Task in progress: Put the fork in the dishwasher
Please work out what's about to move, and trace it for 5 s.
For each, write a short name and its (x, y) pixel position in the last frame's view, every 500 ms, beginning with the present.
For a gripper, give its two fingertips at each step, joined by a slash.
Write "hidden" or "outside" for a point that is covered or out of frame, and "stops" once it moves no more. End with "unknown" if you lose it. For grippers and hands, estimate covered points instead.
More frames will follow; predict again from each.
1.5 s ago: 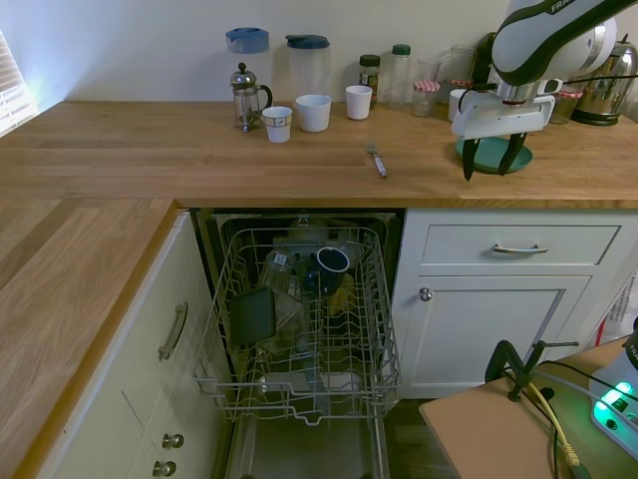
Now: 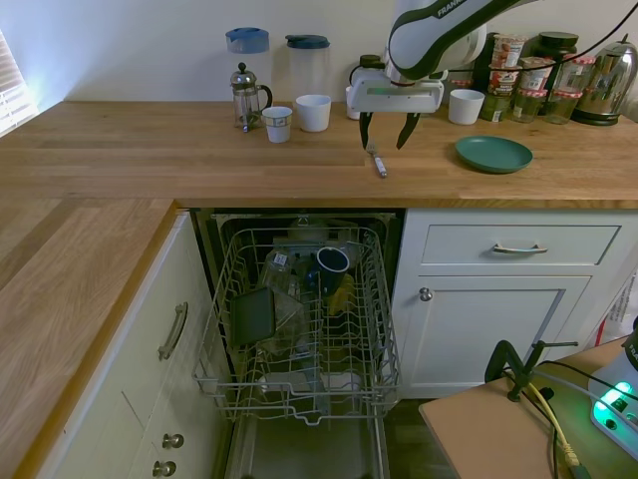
fork with white handle: (377, 160) (377, 160) (377, 160) (377, 160) (377, 160) (376, 160) (376, 152) (376, 138) (378, 144) (375, 158) (358, 186)
robot gripper: (365, 150)/(398, 149) (358, 151)/(391, 152) (360, 155)/(392, 157) (362, 159)/(392, 160) (365, 160)/(388, 160) (371, 161)/(382, 161) (373, 154)/(379, 154) (373, 140)/(379, 140) (375, 145)/(381, 145) (372, 159)/(378, 159) (354, 185)/(361, 185)

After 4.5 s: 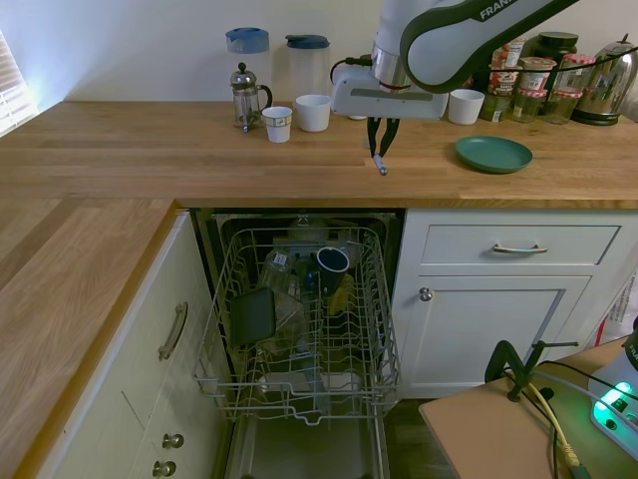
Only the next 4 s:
fork with white handle: (377, 157) (358, 181) (356, 257) (348, 286) (341, 315) (340, 325) (336, 339) (329, 351) (329, 351)
robot gripper: (373, 158)/(380, 158) (355, 180)/(362, 180) (351, 255)/(359, 255) (344, 285)/(352, 285) (337, 314)/(345, 314) (335, 324)/(344, 324) (331, 329)/(350, 329) (322, 312)/(370, 312) (325, 275)/(382, 276)

